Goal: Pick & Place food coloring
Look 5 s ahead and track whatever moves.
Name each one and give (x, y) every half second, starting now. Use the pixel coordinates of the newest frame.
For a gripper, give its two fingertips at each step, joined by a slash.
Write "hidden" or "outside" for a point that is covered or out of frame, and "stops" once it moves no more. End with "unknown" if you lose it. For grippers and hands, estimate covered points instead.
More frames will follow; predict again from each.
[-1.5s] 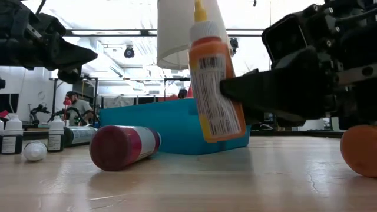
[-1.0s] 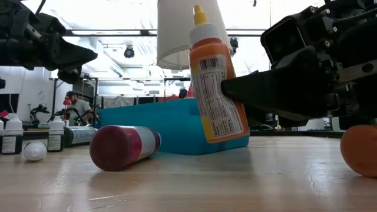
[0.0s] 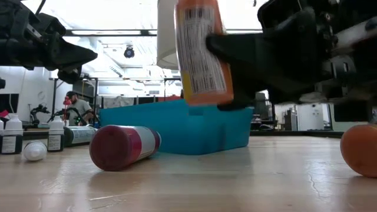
orange food coloring bottle with yellow tip: (201, 39) (192, 67) (183, 95) (190, 103) (194, 108) stops
robot's right gripper: (206, 50)/(196, 58) (193, 78)/(184, 84) (188, 102)/(179, 106) (201, 114)/(184, 121) (214, 86)/(190, 100) (271, 3)/(237, 34) outside/(260, 26) outside outside outside outside

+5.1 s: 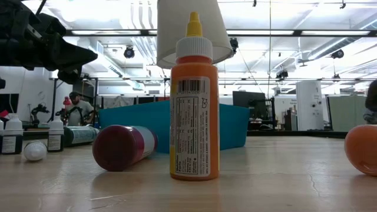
orange food coloring bottle with yellow tip: (194, 108) (194, 108) (194, 108) (194, 108) (194, 108) (194, 108) (196, 108) (192, 85) (188, 61) (190, 53) (196, 54)
robot's right gripper: outside outside outside (211, 38)/(173, 50) (216, 50)/(176, 60) (212, 49)/(174, 59) (202, 53)/(182, 59) outside (178, 14)/(173, 19) (191, 29)/(188, 32) (202, 32)/(201, 36)

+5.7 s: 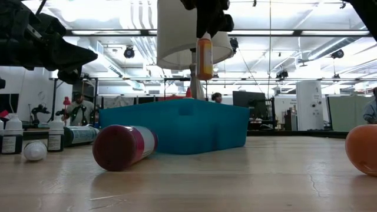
orange food coloring bottle with yellow tip: (204, 55) (205, 70) (205, 84) (205, 99) (206, 107) (205, 109) (205, 111) stops
robot's right gripper: (200, 38)/(203, 43) (194, 59)/(198, 62) (196, 73)/(201, 76) (199, 84)/(203, 86) (201, 91)/(205, 93) (200, 93)/(205, 94) (200, 97)/(204, 98) (198, 97)/(205, 99) (198, 80)/(205, 84) (203, 69)/(209, 74) (226, 37)/(227, 50)

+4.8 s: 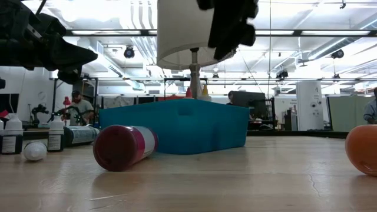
robot's right gripper: (211, 49)/(215, 58) (267, 27)/(260, 43) (375, 6)/(342, 28) outside outside outside outside outside outside outside outside

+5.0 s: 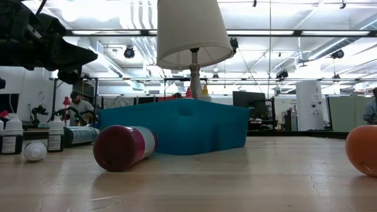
orange food coloring bottle with yellow label: (373, 150) (373, 150) (372, 151) (371, 151) (371, 151) (371, 151) (371, 151) (375, 151) (361, 109) (336, 40) (306, 41)
robot's right gripper: outside outside outside outside outside outside outside outside outside (370, 34)/(353, 42) (330, 31)/(320, 37)

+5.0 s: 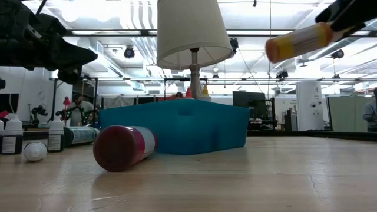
orange food coloring bottle with yellow label: (306, 41) (273, 42) (243, 55) (233, 77) (237, 87) (237, 96) (233, 102) (232, 102) (233, 97) (238, 97) (237, 110)
magenta food coloring bottle: (127, 146) (127, 146) (127, 146) (127, 146) (127, 146) (127, 146) (130, 146) (135, 146) stops
robot's right gripper: (330, 31)/(320, 37) (290, 29)/(284, 35) (254, 39)/(251, 43) (242, 63)/(241, 65) (247, 70)/(245, 73) (248, 80)/(243, 81) (243, 90)/(236, 90) (240, 91)/(233, 90) (244, 83)/(236, 82) (246, 85)/(237, 85) (244, 97)/(235, 96)

